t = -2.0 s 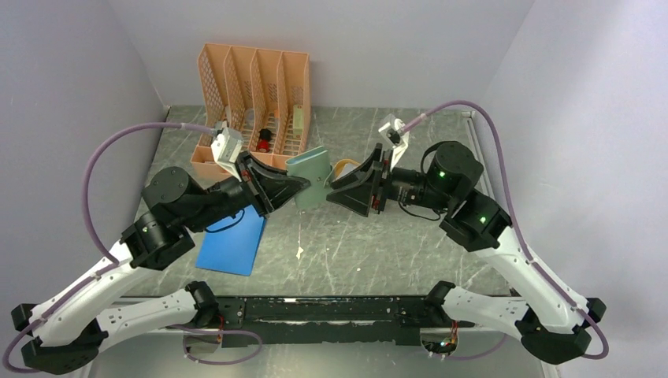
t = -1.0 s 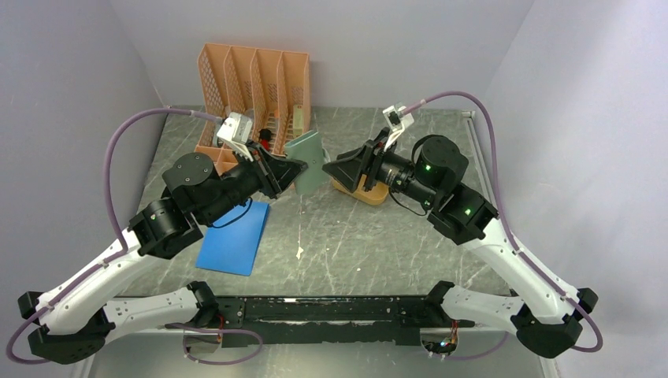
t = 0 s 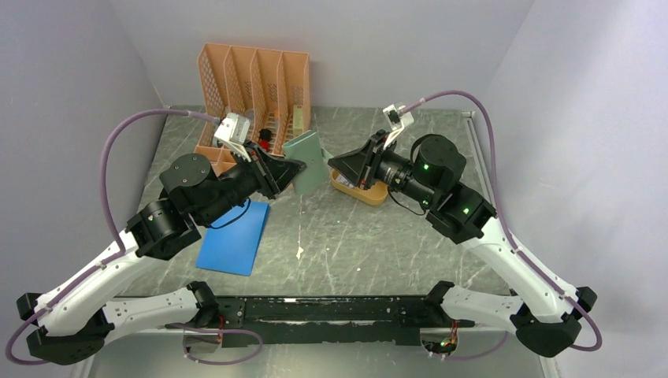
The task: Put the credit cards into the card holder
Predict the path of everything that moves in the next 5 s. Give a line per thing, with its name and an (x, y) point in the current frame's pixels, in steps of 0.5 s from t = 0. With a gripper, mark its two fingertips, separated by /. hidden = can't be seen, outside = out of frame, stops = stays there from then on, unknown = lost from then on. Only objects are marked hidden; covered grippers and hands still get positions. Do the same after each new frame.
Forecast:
robot's right gripper: (330, 159)/(332, 158) (332, 158)/(333, 158) (334, 158)/(336, 157) (333, 158)/(336, 157) (331, 159)/(332, 159) (331, 160)/(332, 159) (329, 161)/(329, 161) (323, 165)/(323, 165) stops

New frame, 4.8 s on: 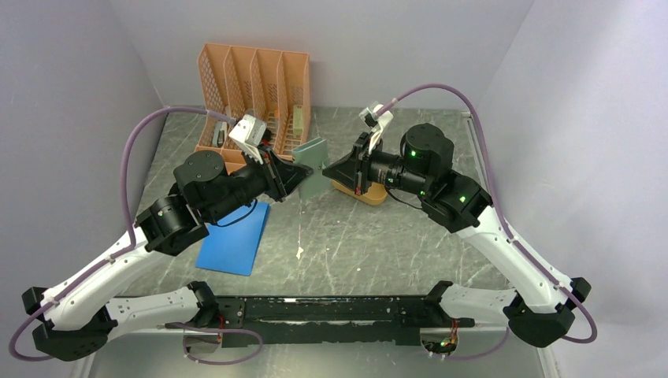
robot's left gripper: (310, 168)/(312, 169) (312, 169)/(313, 170) (313, 169)/(314, 170) (318, 170)/(319, 171) (321, 170)/(322, 170) (325, 167)/(326, 168) (323, 169)/(324, 170) (313, 172)/(314, 173) (311, 181)/(312, 181) stops
robot's right gripper: (324, 169)/(324, 169) (324, 170)/(324, 170) (323, 171)/(323, 171) (325, 171)/(325, 171) (326, 170)/(326, 170) (324, 171)/(324, 171) (322, 178)/(326, 173) (332, 188)/(343, 169) (340, 185)/(352, 169) (330, 178)/(334, 173) (332, 180)/(335, 176)

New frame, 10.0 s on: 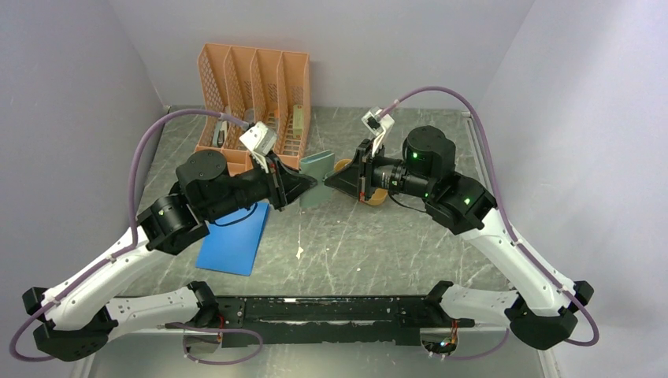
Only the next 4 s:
green card holder: (317, 180) (319, 179) (320, 177) (322, 177) (321, 193) (319, 214) (326, 244) (329, 258) (328, 259)
robot's left gripper: (316, 181)/(317, 182) (319, 181)/(320, 181) (321, 180)/(322, 180) (323, 180)/(324, 180) (326, 184)/(327, 184) (318, 205)/(319, 206) (326, 256)/(327, 256) (309, 251)/(329, 259) (287, 210)/(315, 215)
robot's right gripper: (325, 180)/(325, 180) (326, 179)/(326, 179) (327, 178)/(327, 177) (327, 177)/(327, 177) (330, 181)/(330, 181) (327, 193)/(348, 174) (339, 194)/(365, 182) (342, 194)/(368, 183) (360, 173)/(391, 175)

